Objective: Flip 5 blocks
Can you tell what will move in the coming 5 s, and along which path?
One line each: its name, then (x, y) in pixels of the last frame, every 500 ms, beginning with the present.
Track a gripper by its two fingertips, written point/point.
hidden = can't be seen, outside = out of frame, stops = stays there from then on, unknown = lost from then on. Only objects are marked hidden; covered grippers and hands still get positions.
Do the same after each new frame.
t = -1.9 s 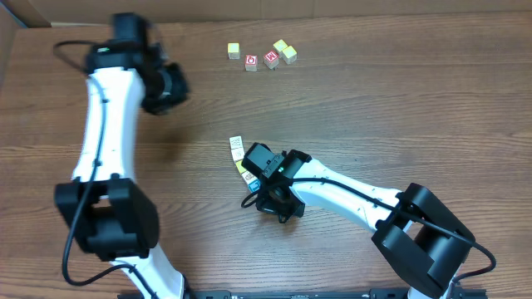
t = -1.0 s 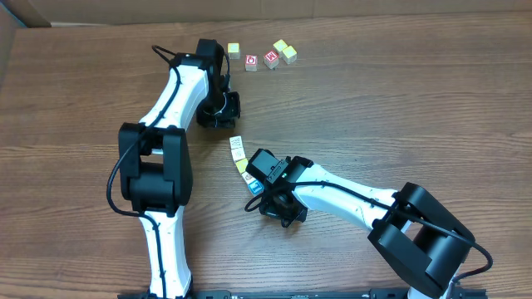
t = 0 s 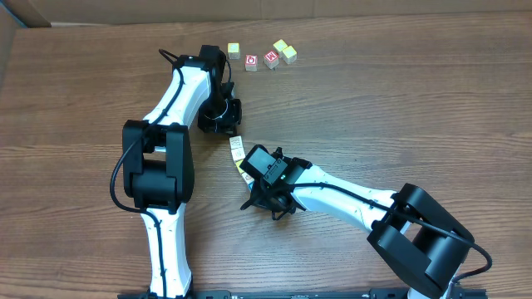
robot's right gripper: (265, 201)/(265, 201) (260, 203)/(260, 203) (256, 199)/(256, 199) (249, 204)/(249, 204) (257, 209)/(257, 209) (257, 201)/(257, 201) (253, 202)/(253, 202) stops

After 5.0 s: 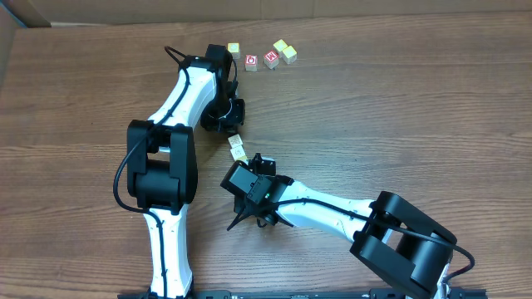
robot's left gripper: (234, 131)/(234, 131) (233, 131)/(233, 131) (207, 113)/(207, 113) (219, 147)/(219, 147) (223, 128)/(223, 128) (243, 121)/(243, 121) (248, 132)/(248, 132) (247, 137)/(247, 137) (246, 139)/(246, 139) (243, 140)/(243, 140) (238, 115)/(238, 115)
robot's right gripper: (250, 200)/(250, 200) (247, 203)/(247, 203) (261, 174)/(261, 174) (319, 144)/(319, 144) (324, 142)/(324, 142) stops

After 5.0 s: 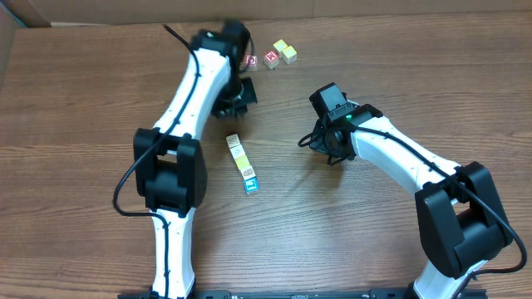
robot's left gripper: (238, 115)/(238, 115) (201, 121)/(201, 120) (173, 116)/(214, 101) stops
robot's right gripper: (327, 145)/(327, 145) (321, 143)/(345, 147) (324, 125)/(364, 124) (325, 125)/(364, 124) (325, 125)/(364, 123) (342, 92)/(388, 92) (394, 105)/(449, 102) (461, 192)/(517, 186) (446, 175)/(496, 168) (422, 166)/(469, 154) (389, 169)/(430, 165)

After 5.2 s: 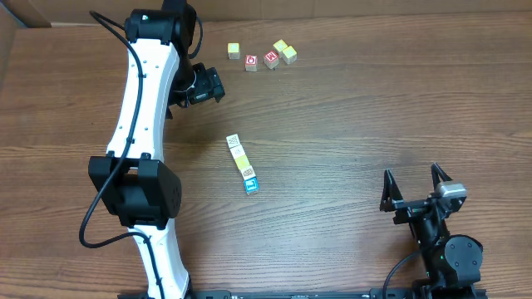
robot's left gripper: (173, 116)/(213, 101) (173, 116)/(213, 101) (170, 116)/(210, 101) (190, 106)/(237, 94) (103, 138)/(161, 114) (117, 185)/(165, 165) (130, 153)/(165, 148) (140, 166)/(172, 165) (150, 181)/(188, 172) stops

